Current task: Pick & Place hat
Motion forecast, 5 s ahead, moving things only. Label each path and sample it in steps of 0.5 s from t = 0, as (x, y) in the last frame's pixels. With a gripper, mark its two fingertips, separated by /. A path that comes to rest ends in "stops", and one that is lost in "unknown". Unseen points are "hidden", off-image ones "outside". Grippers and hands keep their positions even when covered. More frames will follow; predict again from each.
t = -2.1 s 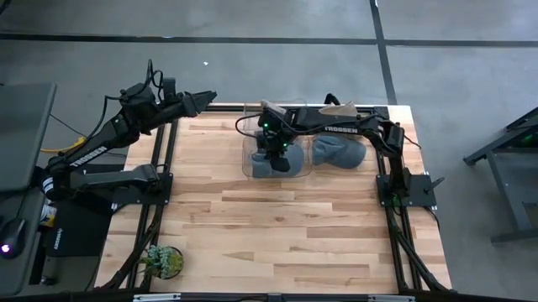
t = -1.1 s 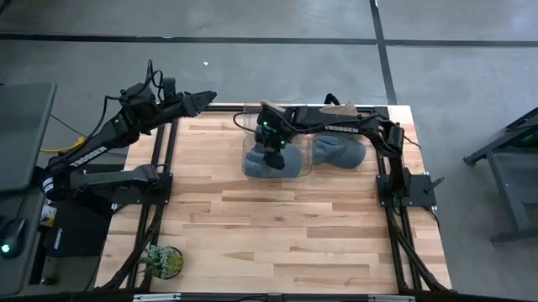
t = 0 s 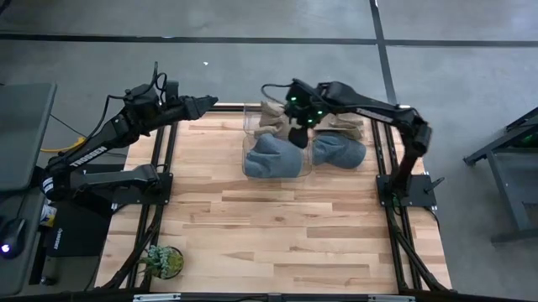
blue cap: (339, 151) (339, 151) (339, 151) (339, 151) (339, 151) (336, 148) (332, 145) (330, 142) stops
robot's left gripper: (212, 98)/(218, 99) (213, 99)/(218, 99) (213, 99)/(218, 99) (213, 100)/(218, 100) (214, 100)/(218, 101) (214, 104)/(219, 105) stops
robot's right gripper: (292, 138)/(297, 126) (314, 143)/(324, 139) (331, 152)/(342, 155) (348, 150)/(359, 155) (357, 152)/(368, 159) (356, 156)/(366, 164) (343, 151)/(352, 158) (340, 145)/(348, 152) (338, 153)/(341, 155) (337, 155)/(338, 155) (337, 164)/(337, 165)

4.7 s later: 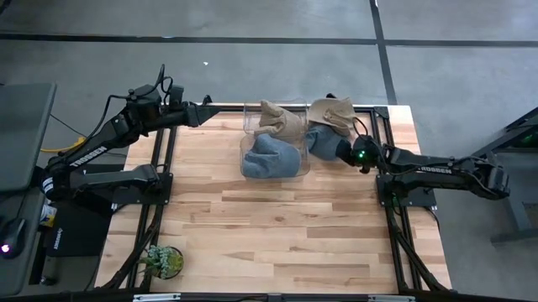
blue cap: (272, 157) (268, 158) (264, 159) (261, 160) stops
blue cap: (328, 143) (327, 146) (325, 148) (323, 149) (322, 147) (324, 133) (326, 120) (329, 106) (314, 102) (295, 111) (284, 118)
beige cap: (332, 115) (332, 120) (332, 123) (332, 126) (332, 129) stops
clear plastic container: (275, 156) (272, 157) (268, 158) (264, 159) stops
robot's left gripper: (216, 108)/(220, 109) (216, 108)/(220, 109) (216, 108)/(220, 109) (216, 108)/(220, 109) (216, 108)/(220, 109) (216, 108)/(220, 109) (216, 108)/(220, 108) (216, 108)/(220, 108) (216, 110)/(220, 110) (224, 108)/(225, 105) (238, 112)/(236, 107)
robot's right gripper: (336, 157)/(337, 157) (336, 167)/(336, 167) (335, 162)/(335, 162) (335, 156)/(335, 156) (334, 164)/(334, 164) (335, 163)/(335, 163) (341, 147)/(341, 147) (348, 132)/(348, 132) (335, 127)/(335, 127) (318, 137)/(318, 137) (310, 143)/(310, 142)

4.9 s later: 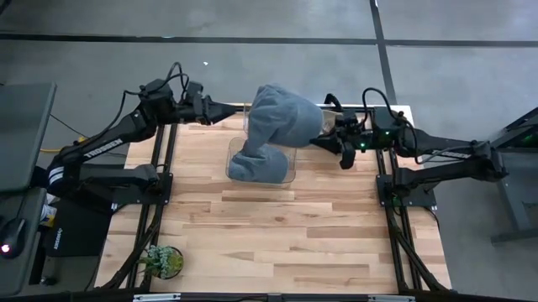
blue cap: (284, 117) (284, 118) (283, 117) (274, 122) (271, 127) (267, 137) (263, 147) (260, 155) stops
robot's left gripper: (235, 112)/(234, 107) (247, 114)/(244, 107) (254, 113)/(248, 105) (253, 114)/(248, 107) (253, 117)/(247, 109) (252, 127)/(252, 120) (245, 138)/(251, 134) (237, 142)/(246, 139) (228, 136)/(238, 134) (212, 127)/(224, 125) (212, 127)/(224, 125)
robot's right gripper: (310, 142)/(310, 142) (310, 143)/(310, 142) (310, 141)/(310, 141) (298, 146)/(299, 146) (298, 148)/(298, 147) (291, 154)/(291, 153) (284, 163)/(284, 163) (279, 170)/(279, 170) (279, 171)/(279, 171) (282, 174)/(282, 174) (282, 175)/(285, 173)

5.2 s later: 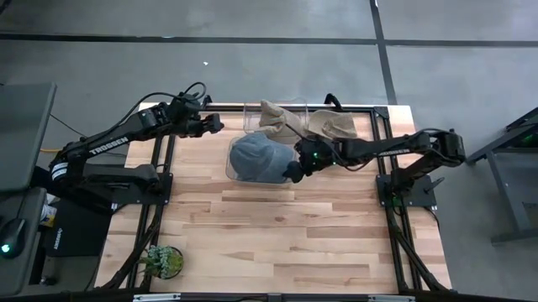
robot's right gripper: (282, 176)/(287, 173) (297, 167)/(300, 164) (292, 165)/(292, 165) (279, 165)/(279, 165) (275, 166)/(275, 166) (270, 161)/(270, 161) (268, 165)/(268, 165) (268, 162)/(268, 162) (267, 155)/(267, 155) (252, 158)/(252, 158) (246, 162)/(246, 162)

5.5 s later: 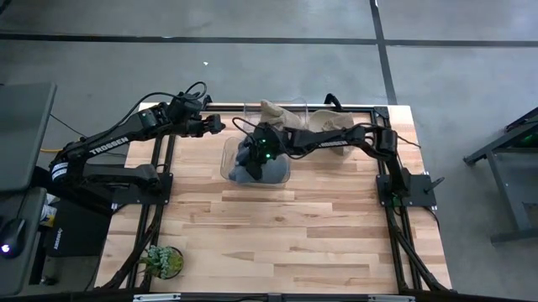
robot's right gripper: (240, 165)/(240, 165) (235, 161)/(235, 161) (252, 149)/(252, 148) (294, 145)/(299, 134) (319, 146)/(326, 134) (324, 144)/(332, 134) (326, 142)/(335, 134) (325, 142)/(335, 134) (326, 141)/(336, 134) (325, 145)/(335, 138) (330, 142)/(334, 140)

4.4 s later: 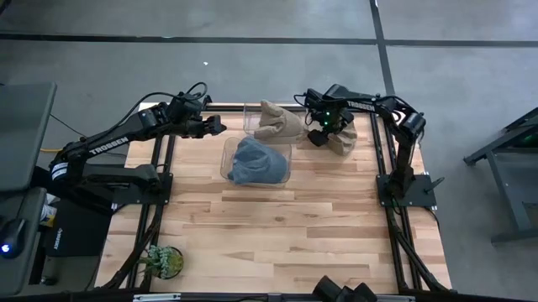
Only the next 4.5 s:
beige cap: (331, 131) (333, 131) (336, 126) (340, 120) (322, 91) (300, 70) (286, 63) (284, 63) (276, 69) (265, 76)
robot's left gripper: (214, 130)/(226, 128) (214, 130)/(226, 128) (214, 130)/(226, 128) (215, 130)/(226, 128) (229, 123)/(237, 119) (238, 99)/(237, 91) (249, 85)/(242, 75) (257, 81)/(248, 70) stops
robot's right gripper: (325, 144)/(335, 137) (329, 143)/(335, 139) (339, 143)/(339, 142) (342, 130)/(343, 130) (326, 102)/(327, 102) (304, 85)/(305, 85) (289, 83)/(289, 82) (288, 83)/(289, 83) (281, 86)/(282, 86) (270, 92)/(270, 92)

